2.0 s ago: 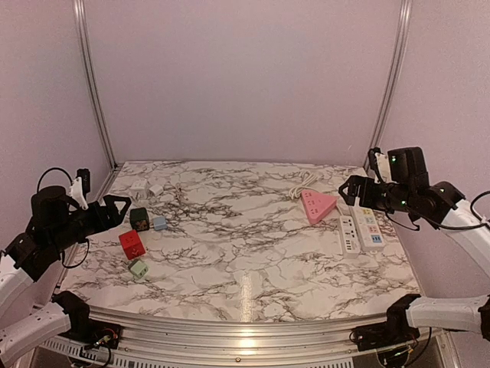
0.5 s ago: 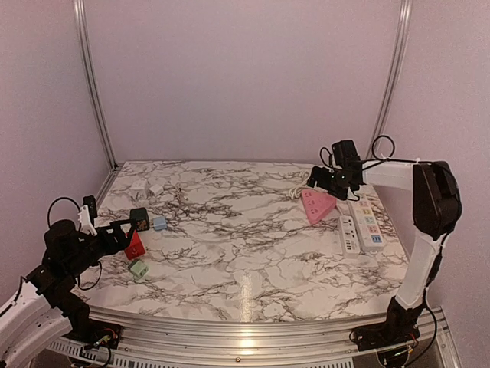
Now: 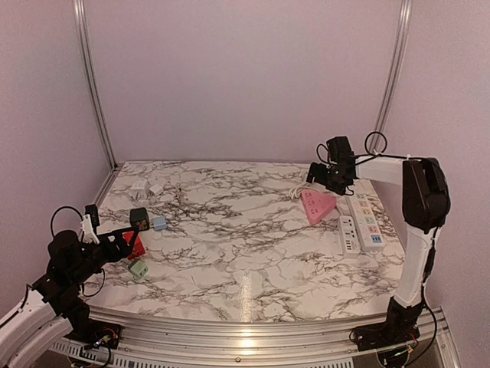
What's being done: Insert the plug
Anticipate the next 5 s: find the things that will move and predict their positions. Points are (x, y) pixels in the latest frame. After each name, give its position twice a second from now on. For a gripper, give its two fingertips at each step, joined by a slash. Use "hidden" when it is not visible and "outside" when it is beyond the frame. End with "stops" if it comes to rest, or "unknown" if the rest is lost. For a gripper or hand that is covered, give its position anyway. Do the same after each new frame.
pink triangular power strip: (317, 205) (317, 205) (307, 209) (298, 213) (290, 219) (270, 236) (249, 253) (240, 261) (234, 266) (230, 270) (230, 270)
robot's right gripper: (309, 179)/(331, 188) (309, 185)/(331, 194) (302, 191)/(324, 196) (283, 208)/(304, 208) (276, 213)/(297, 211) (255, 229)/(275, 223) (232, 246)/(252, 236) (214, 266)/(233, 251) (212, 248)/(237, 232) (231, 240)/(259, 229) (236, 243)/(262, 234)

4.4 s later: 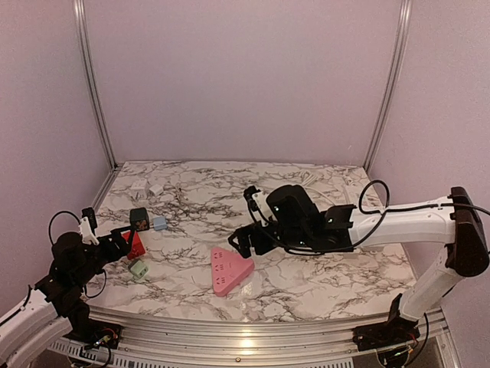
robot's left gripper: (115, 236)/(133, 228) (113, 237)/(132, 228) (113, 242)/(132, 232) (112, 242)/(131, 232) (110, 242)/(130, 231) (106, 234)/(128, 221) (103, 234)/(127, 222) (101, 228)/(126, 216) (99, 224)/(124, 211) stops
robot's right gripper: (230, 240)/(257, 229) (237, 243)/(262, 234) (234, 248)/(259, 240) (236, 247)/(262, 240) (247, 246)/(275, 241) (254, 249)/(283, 243) (253, 228)/(284, 224) (229, 201)/(261, 199) (228, 191)/(258, 192) (229, 193)/(258, 194) (239, 200)/(267, 199)

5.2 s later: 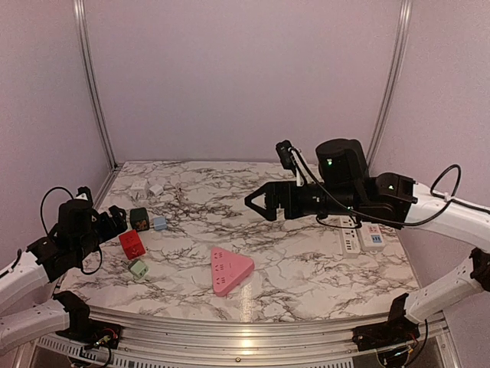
robot's right gripper: (246, 200)/(273, 197) (253, 195)/(277, 191) (253, 196)/(277, 192) (253, 196)/(277, 192) (253, 196)/(277, 192) (253, 196)/(277, 192) (253, 196)/(277, 192) (253, 196)/(277, 192) (253, 196)/(277, 192) (253, 196)/(277, 192) (261, 207)/(286, 203)

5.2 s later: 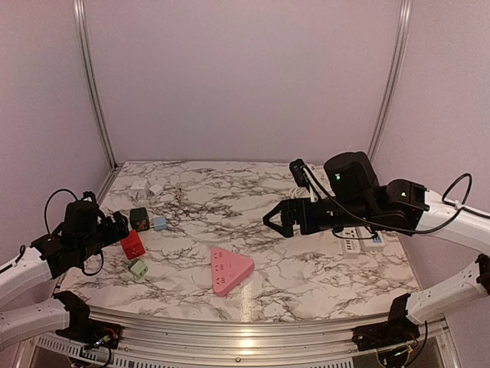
red cube plug adapter: (132, 245) (132, 245) (132, 245) (131, 245) (130, 241) (139, 227) (154, 223) (171, 223) (178, 223) (181, 222) (182, 221)
robot's left gripper: (101, 231)/(126, 219) (104, 236)/(132, 227) (111, 241)/(139, 233) (117, 242)/(138, 237) (119, 238)/(136, 234) (125, 219)/(140, 211) (145, 223)/(158, 212) (166, 220)/(177, 205) (177, 222)/(186, 206) (179, 221)/(186, 204) (178, 219)/(185, 201)
robot's right gripper: (264, 220)/(292, 216) (265, 238)/(294, 231) (261, 245)/(292, 237) (260, 248)/(290, 240) (256, 252)/(286, 242) (223, 278)/(252, 241) (195, 275)/(225, 231) (182, 286)/(199, 247) (172, 274)/(188, 238) (180, 251)/(199, 222) (180, 246)/(197, 220)

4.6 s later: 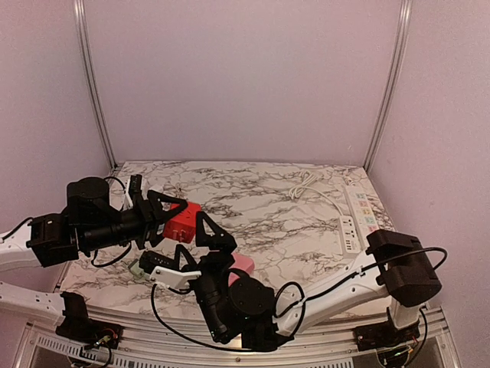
red cube plug adapter: (181, 222) (182, 221) (182, 221) (182, 221) (186, 223) (203, 244) (212, 265) (195, 277) (192, 271) (187, 268) (185, 265)
robot's left gripper: (178, 221)/(186, 204) (179, 219)/(185, 201) (180, 220)/(187, 202) (181, 221)/(188, 203) (144, 190)/(143, 168) (140, 199)/(145, 208) (176, 227)/(167, 264) (182, 235)/(164, 276) (188, 243)/(168, 282) (188, 245)/(169, 284) (185, 253)/(173, 277)
robot's right gripper: (180, 245)/(200, 216) (179, 242)/(196, 217) (181, 238)/(191, 218) (184, 234)/(191, 219) (183, 232)/(197, 211) (221, 267)/(233, 243) (224, 286)/(226, 260) (207, 299)/(209, 273) (201, 288)/(207, 264) (195, 283)/(203, 259) (191, 283)/(199, 260)

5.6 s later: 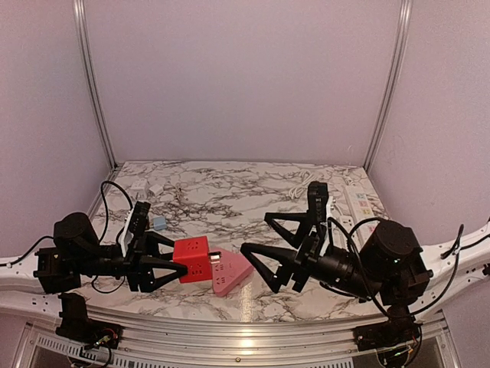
pink triangular power strip: (230, 270) (230, 270) (230, 270) (230, 270) (229, 270) (226, 269) (230, 273) (237, 278) (244, 284) (243, 287) (241, 290)
red cube plug adapter: (193, 259) (187, 259) (182, 259) (179, 261) (180, 264) (182, 267) (190, 270) (199, 273) (208, 275) stops
robot's left gripper: (187, 250)/(186, 269) (183, 245)/(193, 258) (169, 244)/(181, 254) (169, 256)/(181, 265) (169, 260)/(182, 269) (172, 263)/(184, 272) (177, 270)/(189, 280) (191, 274)/(203, 286) (199, 267)/(210, 281) stops
robot's right gripper: (243, 246)/(265, 219) (234, 270)/(269, 253) (241, 278)/(267, 279) (240, 264)/(258, 274) (237, 265)/(252, 275) (237, 265)/(244, 271) (239, 268)/(243, 270) (251, 270)/(256, 271) (254, 276)/(259, 277) (253, 280)/(258, 281) (252, 281)/(257, 281)

